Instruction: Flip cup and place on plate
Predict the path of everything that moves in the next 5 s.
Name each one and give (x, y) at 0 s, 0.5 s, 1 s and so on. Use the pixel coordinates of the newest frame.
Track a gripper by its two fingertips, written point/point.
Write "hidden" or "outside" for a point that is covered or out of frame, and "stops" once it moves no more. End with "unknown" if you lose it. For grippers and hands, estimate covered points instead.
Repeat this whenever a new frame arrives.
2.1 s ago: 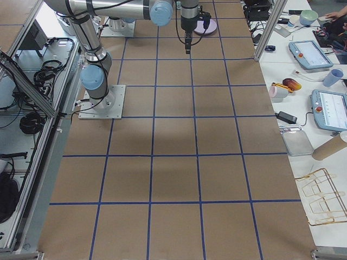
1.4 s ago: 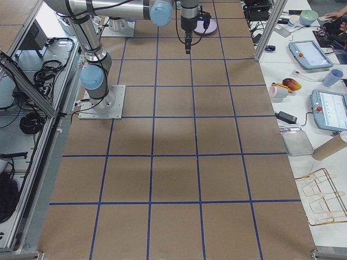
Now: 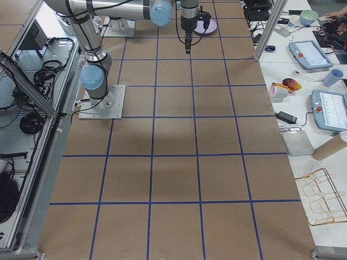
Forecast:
robot's left gripper: outside outside outside outside outside (176, 1)/outside (176, 2)/outside (177, 3)/outside (177, 3)/outside (177, 2)/(177, 1) (177, 2)/(177, 1)

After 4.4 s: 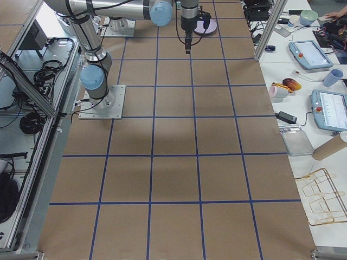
robot's left gripper: (177, 3)/(177, 0) (177, 2)/(177, 1) (177, 1)/(177, 0) (178, 1)/(178, 0) outside outside outside outside outside outside outside

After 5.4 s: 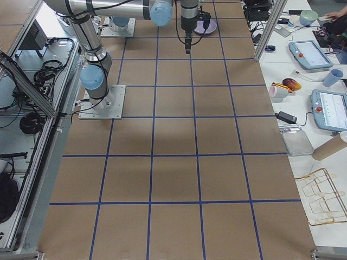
light blue cup: hidden hidden (207, 3) (207, 5) (208, 8) (209, 11) (210, 13) (207, 18) (203, 24) stops
robot's left gripper: outside (198, 0)/(198, 1) (199, 7)/(199, 7) (199, 13)/(199, 14) (200, 15)/(200, 16) (202, 17)/(202, 18) (203, 20)/(202, 21) (201, 23)/(201, 24) (201, 24)/(200, 25) (201, 21)/(199, 27) (201, 18)/(199, 25)

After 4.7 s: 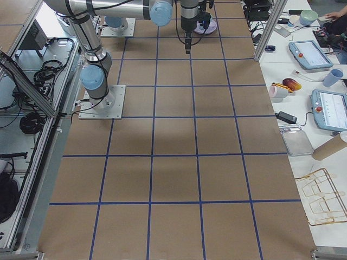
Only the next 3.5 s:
robot's left gripper: (201, 19)/(199, 26) (201, 16)/(199, 23) (199, 10)/(199, 17) (198, 1)/(199, 7) outside/(196, 1) outside outside outside

